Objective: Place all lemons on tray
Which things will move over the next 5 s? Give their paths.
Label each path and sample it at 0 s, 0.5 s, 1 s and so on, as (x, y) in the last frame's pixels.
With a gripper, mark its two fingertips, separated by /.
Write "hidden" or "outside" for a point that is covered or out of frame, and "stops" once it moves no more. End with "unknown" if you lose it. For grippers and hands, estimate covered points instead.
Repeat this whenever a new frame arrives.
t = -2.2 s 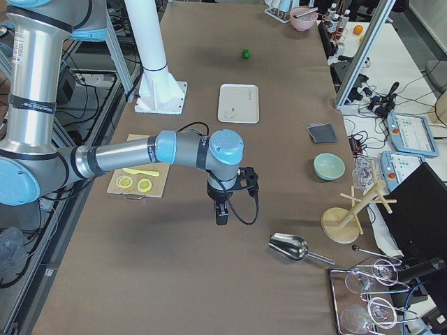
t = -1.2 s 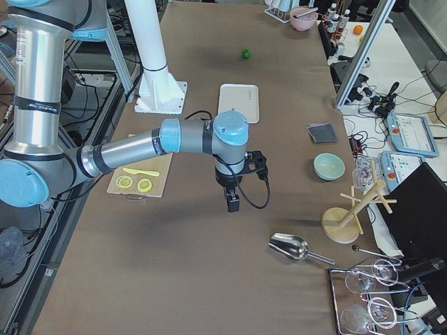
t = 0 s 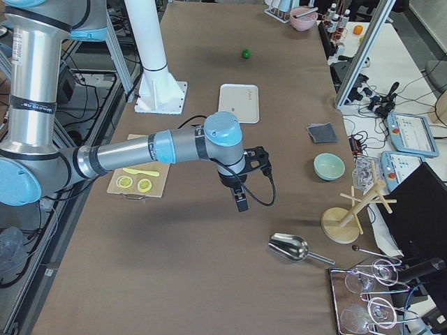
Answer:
green lime: (246, 54) (246, 54) (246, 54) (246, 54) (246, 54) (247, 58) (249, 63) (248, 70) (243, 79) (238, 89) (236, 94)
robot's left gripper: outside/(257, 0) (263, 10)/(255, 15) (259, 31)/(249, 35) (253, 45)/(242, 48) (248, 53)/(237, 56) (247, 56)/(238, 59) (248, 60)/(242, 62) (243, 77)/(238, 79) (238, 90)/(234, 92) (244, 85)/(236, 88) (262, 57)/(255, 59)
robot's right gripper: (235, 185)/(243, 208) (240, 175)/(248, 196) (243, 164)/(251, 182) (243, 162)/(251, 181) (243, 164)/(251, 182) (243, 164)/(251, 182) (243, 164)/(252, 182) (243, 164)/(252, 182) (244, 164)/(252, 182) (243, 163)/(251, 182) (242, 159)/(252, 175)

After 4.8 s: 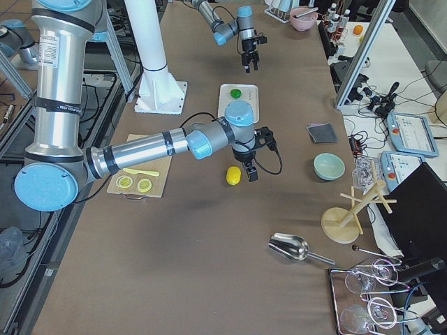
yellow lemon: (233, 176) (233, 176) (233, 176) (234, 176) (234, 177) (234, 176) (235, 167) (237, 134) (240, 108) hidden hidden
robot's left gripper: (253, 74)/(245, 77) (269, 43)/(261, 45) (273, 29)/(263, 33) stops
robot's right gripper: (243, 162)/(252, 180) (243, 156)/(256, 170) (236, 161)/(253, 169) (227, 168)/(244, 175) (228, 172)/(245, 180) (227, 174)/(243, 182) (231, 168)/(241, 177) (237, 134)/(240, 146) (237, 102)/(237, 113) (242, 95)/(242, 108) (253, 102)/(255, 116)

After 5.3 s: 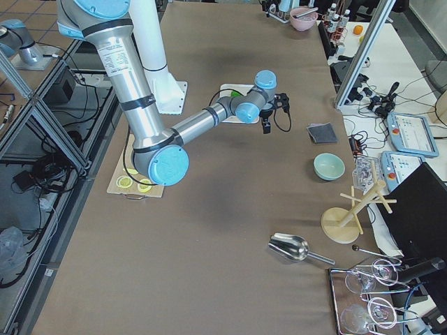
robot's left gripper: (273, 18)/(264, 23) outside/(263, 4) outside outside outside stops
robot's right gripper: (261, 118)/(265, 133) (267, 153)/(274, 170) (256, 195)/(263, 217) (243, 214)/(246, 238) (236, 222)/(238, 246) (233, 227)/(234, 252) (232, 210)/(230, 234) (229, 207)/(226, 232) (227, 207)/(225, 232) (224, 210)/(221, 235) (222, 210)/(219, 234)

